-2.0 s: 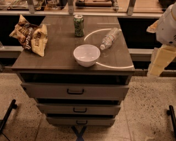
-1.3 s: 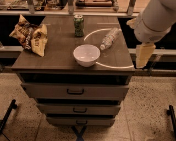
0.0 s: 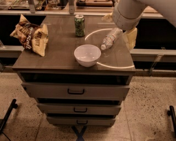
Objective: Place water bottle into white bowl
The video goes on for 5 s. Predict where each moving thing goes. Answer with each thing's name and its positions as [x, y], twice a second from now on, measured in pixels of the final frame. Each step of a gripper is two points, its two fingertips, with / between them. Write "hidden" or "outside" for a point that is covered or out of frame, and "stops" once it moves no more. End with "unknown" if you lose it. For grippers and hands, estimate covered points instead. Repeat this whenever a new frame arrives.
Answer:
clear plastic water bottle: [110, 38] [110, 38] [110, 38] [110, 38] [110, 38] [111, 39] [111, 41] [110, 42] [106, 41] [105, 33] [104, 25]
robot gripper: [102, 19]/[130, 49] [100, 19]/[131, 47] [99, 23]/[131, 45] [99, 26]/[133, 41] [103, 26]/[135, 40] [106, 28]/[133, 40] [108, 34]/[127, 41] [107, 36]/[121, 41] [103, 35]/[115, 38] [102, 27]/[115, 30] [101, 18]/[114, 22]

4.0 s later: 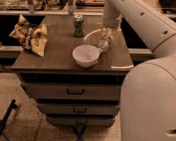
clear plastic water bottle: [106, 41] [105, 33] [104, 25] [105, 17] [106, 15] [106, 17] [107, 25] [107, 33] [102, 36] [97, 40] [91, 42]
robot gripper: [103, 35]/[115, 38] [102, 27]/[115, 30] [101, 18]/[114, 22] [102, 11]/[116, 16] [105, 10]/[118, 16] [105, 11]/[118, 18] [106, 18]/[119, 26] [106, 24]/[118, 34] [101, 26]/[114, 36] [95, 27]/[109, 38] [90, 29]/[103, 39]

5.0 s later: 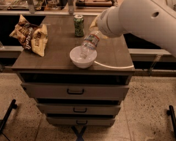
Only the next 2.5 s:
clear plastic water bottle: [91, 42] [89, 44] [84, 44] [88, 45] stops
robot gripper: [90, 29]/[103, 39] [87, 30]/[100, 39] [82, 30]/[99, 41] [76, 26]/[105, 43] [76, 20]/[109, 42] [80, 10]/[114, 36]

